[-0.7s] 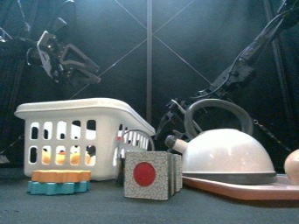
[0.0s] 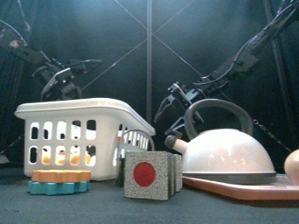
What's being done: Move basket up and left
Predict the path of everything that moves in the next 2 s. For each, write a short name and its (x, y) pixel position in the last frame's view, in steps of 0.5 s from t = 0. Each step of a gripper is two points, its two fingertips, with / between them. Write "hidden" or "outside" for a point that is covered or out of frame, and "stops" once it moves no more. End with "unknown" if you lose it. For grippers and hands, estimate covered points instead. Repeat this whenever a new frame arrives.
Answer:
white plastic basket: (83, 139) (77, 137) (70, 138) (62, 140) (58, 142)
robot's left gripper: (73, 118)/(80, 110) (70, 134)/(80, 128) (73, 138)/(81, 134) (68, 138)/(77, 135) (62, 137)/(72, 134)

